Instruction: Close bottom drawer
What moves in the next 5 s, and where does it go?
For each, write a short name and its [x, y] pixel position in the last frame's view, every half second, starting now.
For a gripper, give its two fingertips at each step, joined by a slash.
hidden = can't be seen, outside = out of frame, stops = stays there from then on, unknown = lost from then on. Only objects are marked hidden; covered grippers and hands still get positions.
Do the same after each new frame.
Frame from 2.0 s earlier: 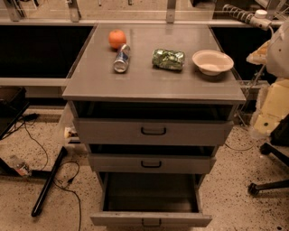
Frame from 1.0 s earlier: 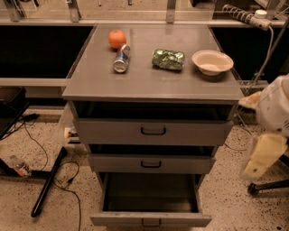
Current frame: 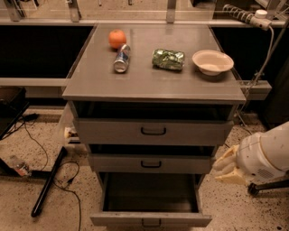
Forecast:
robot gripper with yellow fingers: [213, 166]/[215, 178] [211, 169]/[213, 176] [206, 174]/[208, 180] [196, 187]/[197, 192] [194, 191]/[195, 195] [192, 194]/[193, 197] [188, 198]/[189, 201] [185, 201]/[186, 204] [185, 204]/[185, 208] [186, 208]/[186, 211] [186, 215]/[186, 219]

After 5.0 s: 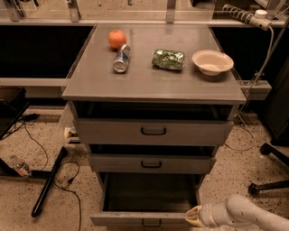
grey drawer with black handle: [151, 201] [151, 201] [151, 201] [151, 201] [151, 201] [151, 201] [151, 201] [151, 201] [151, 196] [150, 189] [150, 186]
robot gripper with yellow fingers: [186, 215]/[186, 219] [182, 219]/[183, 223] [179, 223]/[180, 227] [177, 224]/[178, 228] [176, 225]/[177, 228] [176, 225]/[177, 228] [177, 225]/[177, 228] [176, 223]/[179, 229] [177, 214]/[180, 229] [178, 203]/[179, 225] [177, 196]/[178, 210]

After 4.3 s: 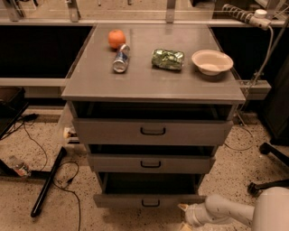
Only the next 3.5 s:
grey drawer with black handle: [150, 190] [150, 187] [150, 184] stops
robot gripper with yellow fingers: [178, 206]/[179, 229] [178, 199]/[178, 215] [177, 192]/[177, 200] [176, 189]/[176, 193] [175, 197]/[175, 200] [175, 212]/[175, 215] [175, 217]/[175, 220] [175, 217]/[175, 220]

